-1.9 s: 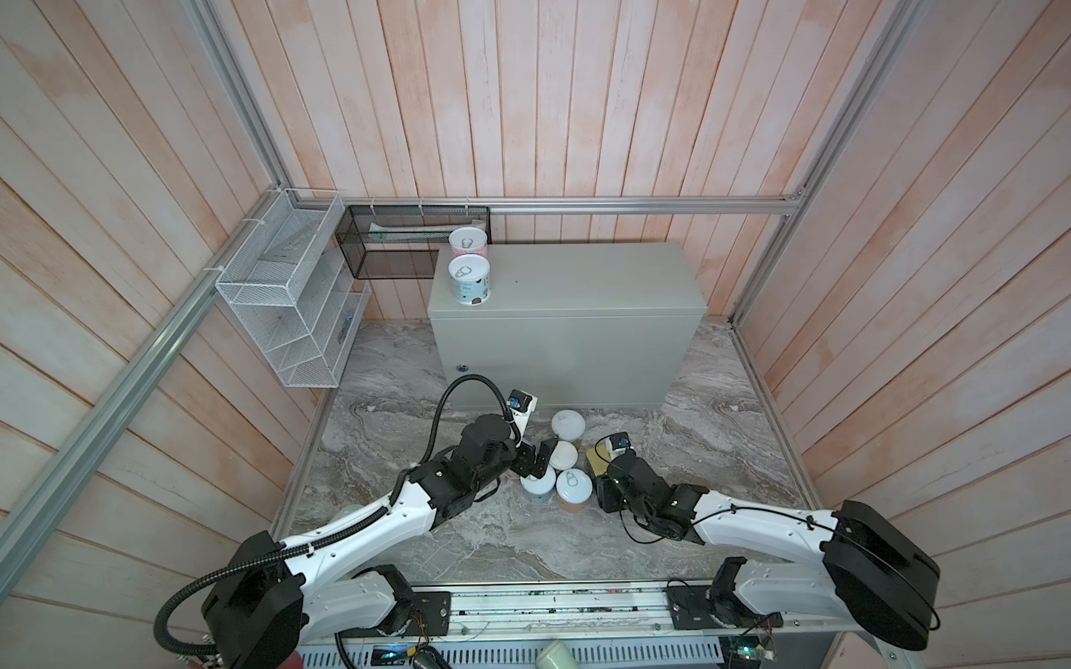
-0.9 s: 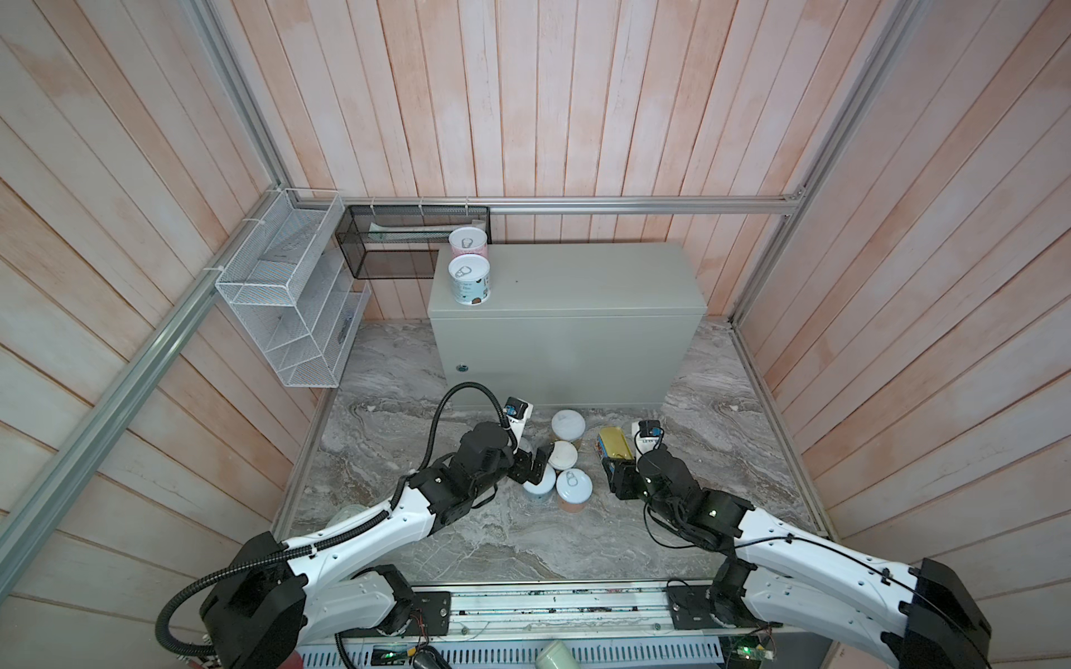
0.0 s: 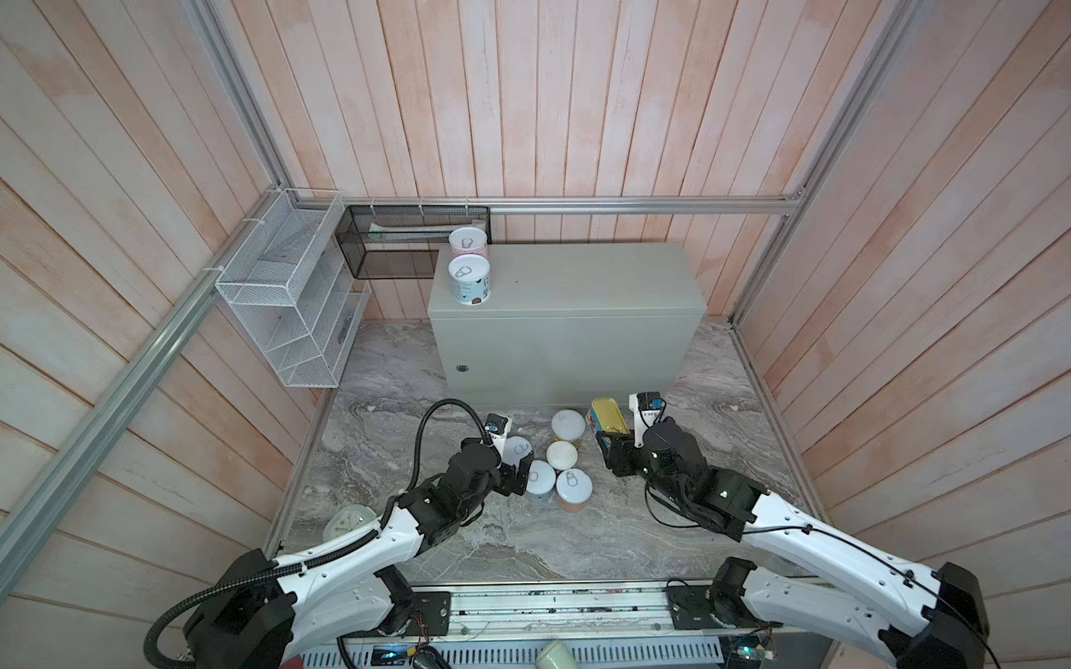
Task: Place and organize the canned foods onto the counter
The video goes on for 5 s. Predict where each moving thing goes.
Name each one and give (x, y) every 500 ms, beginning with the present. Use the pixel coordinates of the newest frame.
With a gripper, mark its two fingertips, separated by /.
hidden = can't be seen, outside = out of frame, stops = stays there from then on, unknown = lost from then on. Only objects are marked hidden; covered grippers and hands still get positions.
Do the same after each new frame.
yellow and blue rectangular tin: (607, 420) (606, 398) (596, 367) (581, 326) (555, 274) (548, 258) (540, 251) (533, 257) (529, 265) stops
robot's right gripper: (598, 434)/(621, 432) (598, 411)/(620, 408) (589, 389)/(611, 385) (575, 345)/(598, 338) (540, 284)/(566, 275) (530, 259)/(555, 252) (531, 267)/(552, 260) (525, 265)/(545, 258) (520, 265)/(547, 254) (547, 270)/(567, 263) (550, 272)/(563, 267)

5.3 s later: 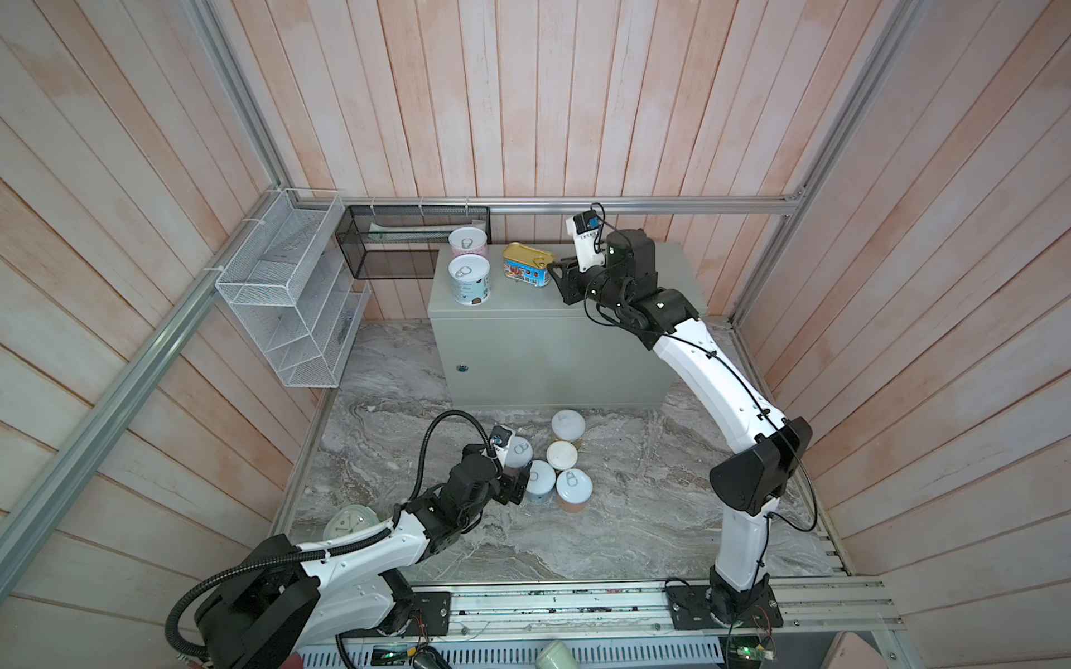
robot's left gripper: (492, 446)/(530, 465) (492, 447)/(530, 466) (490, 445)/(529, 464) (490, 442)/(529, 461) (503, 443)/(541, 462) (527, 447)/(564, 471) (530, 463)/(565, 486) (550, 477)/(584, 503) (562, 480)/(597, 506) (578, 471)/(612, 497) (576, 468)/(610, 494)
robot's right gripper: (545, 268)/(558, 263) (537, 261)/(550, 256) (534, 261)/(547, 256) (560, 291)/(590, 279) (637, 376)/(671, 367) (632, 447)/(663, 445) (611, 489)/(641, 484) (610, 487)/(638, 484) (620, 481)/(646, 479) stops

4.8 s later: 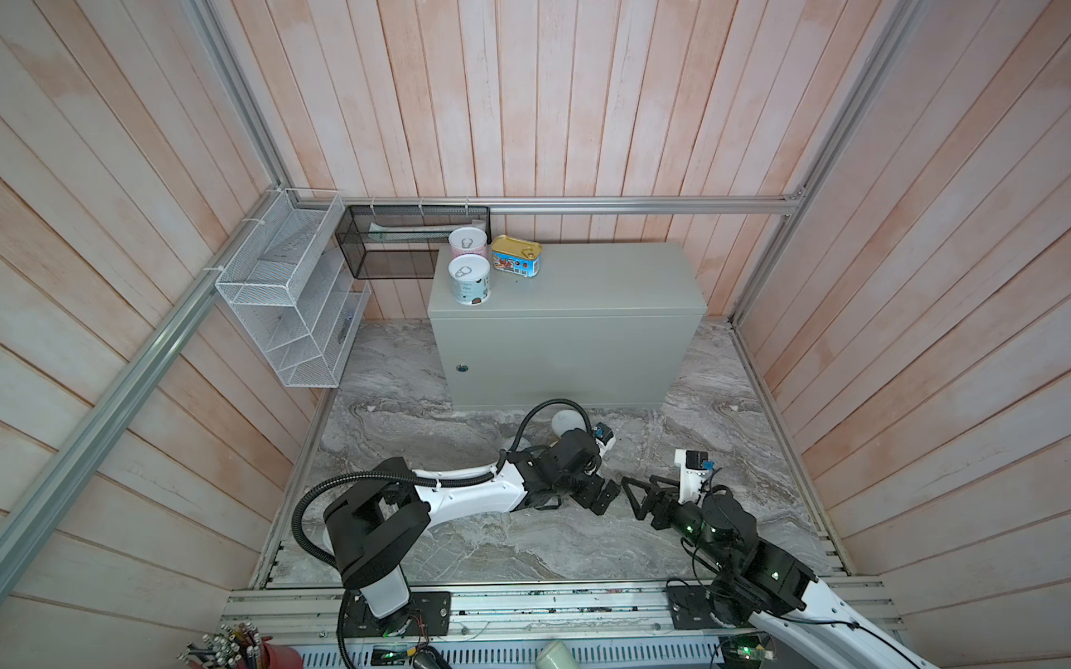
orange can with white lid: hidden hidden hidden hidden hidden (576, 467) (554, 452) (555, 449) (559, 453) stops
robot's left gripper: (583, 467)/(617, 494) (570, 470)/(606, 496) (575, 471)/(610, 495) (576, 471)/(603, 490) (576, 469)/(604, 488) (564, 446)/(592, 461) (536, 438)/(565, 451) (539, 435)/(568, 449) (549, 438)/(575, 451) (551, 445)/(577, 458) (554, 445)/(579, 458)
robot's right gripper: (624, 479)/(650, 479) (627, 477)/(654, 479) (630, 477)/(657, 479) (635, 477)/(662, 480) (628, 478)/(660, 479) (617, 444)/(653, 435) (584, 453)/(617, 436) (555, 469)/(582, 441) (546, 466)/(573, 438) (540, 467)/(567, 438) (541, 464)/(564, 439)

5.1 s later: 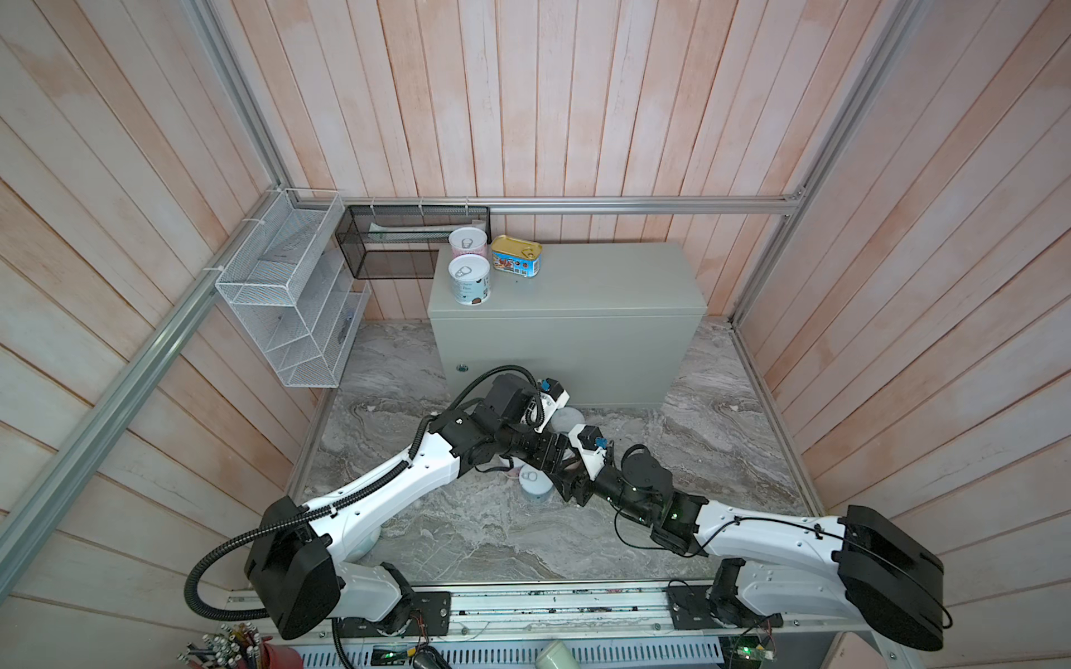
orange can with white lid: (564, 458) (571, 452) (577, 445) (577, 431) (576, 425) (575, 397) (560, 323) (536, 272) (514, 275) stops
robot's left gripper: (554, 444)/(579, 458) (553, 445)/(583, 460) (545, 442)/(579, 458) (515, 438)/(552, 451) (487, 435)/(527, 445) (471, 447)/(511, 459) (483, 447)/(520, 466) (485, 449)/(521, 469) stops
robot's right gripper: (541, 464)/(564, 439) (551, 459)/(575, 437) (558, 451)/(583, 432) (555, 433)/(583, 416) (555, 428)/(583, 414) (550, 404)/(579, 390) (524, 328)/(557, 313) (503, 266)/(534, 255) (492, 278)/(522, 266) (488, 266)/(523, 252) (506, 269)/(545, 255)

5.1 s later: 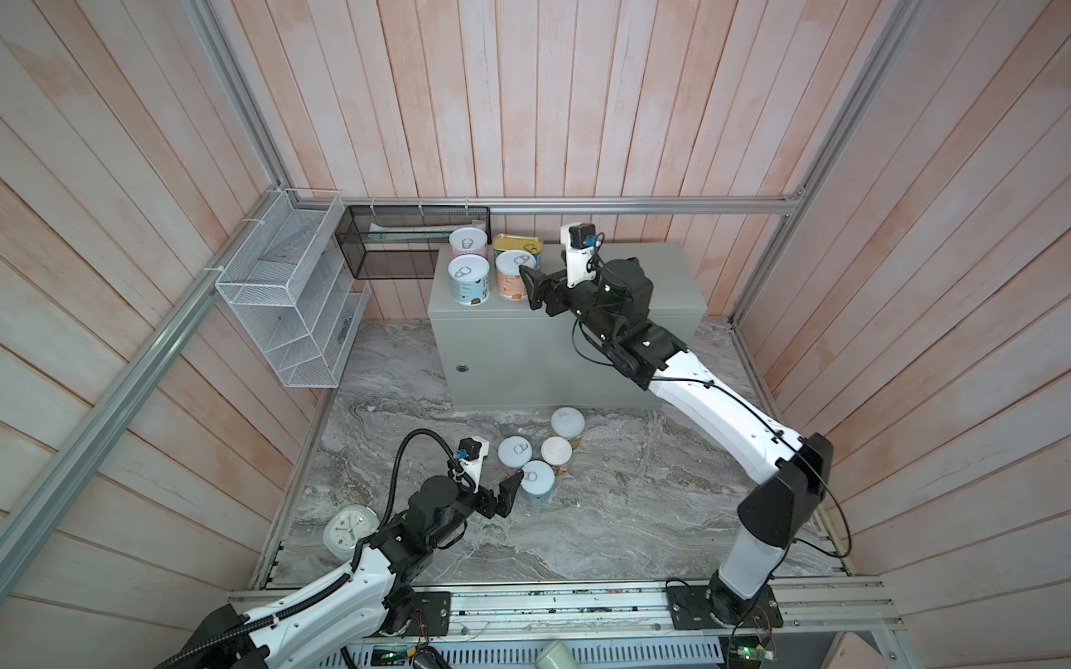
robot's left gripper: (486, 454)/(522, 473) (484, 456)/(520, 473) (495, 458)/(530, 472) (502, 456)/(540, 463) (510, 472)/(551, 479) (525, 469)/(566, 483) (520, 472)/(561, 488) (520, 471)/(560, 488) (515, 470)/(555, 490) (523, 471)/(561, 490) (530, 474)/(559, 490)
robot's right gripper: (519, 269)/(559, 254) (602, 334)/(643, 326) (610, 404)/(647, 400) (605, 413)/(640, 409) (605, 434)/(639, 426) (606, 442)/(639, 436) (612, 442)/(645, 438) (611, 447)/(644, 444) stops

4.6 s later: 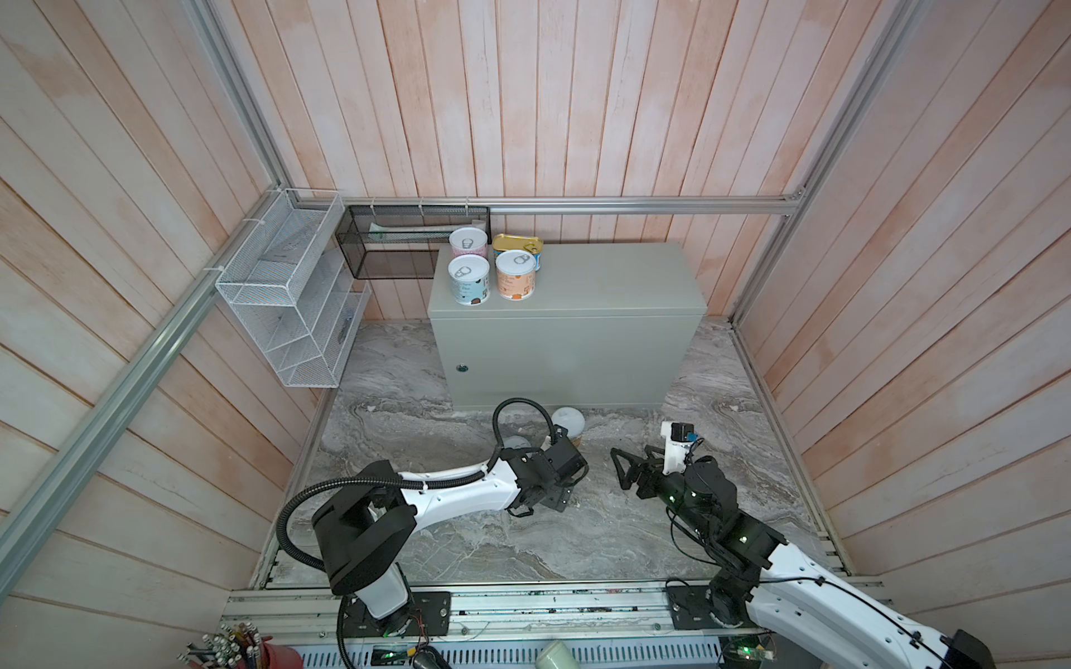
pale blue can with white lid: hidden hidden hidden hidden hidden (564, 458) (579, 472) (586, 476) (592, 480) (601, 485) (606, 487)
robot's left gripper: (524, 471)/(560, 489) (530, 474)/(559, 490) (530, 474)/(559, 490) (538, 473)/(568, 489) (539, 466)/(569, 481) (551, 444)/(582, 458) (564, 452)/(594, 468) (570, 459)/(599, 474) (575, 461)/(604, 478) (590, 467)/(618, 485) (592, 466)/(620, 484)
robot's right gripper: (613, 450)/(645, 448) (614, 451)/(647, 449) (614, 455)/(646, 453) (614, 466)/(646, 462) (607, 481)/(637, 472) (593, 495)/(619, 474) (586, 490)/(613, 463) (583, 486)/(611, 457) stops

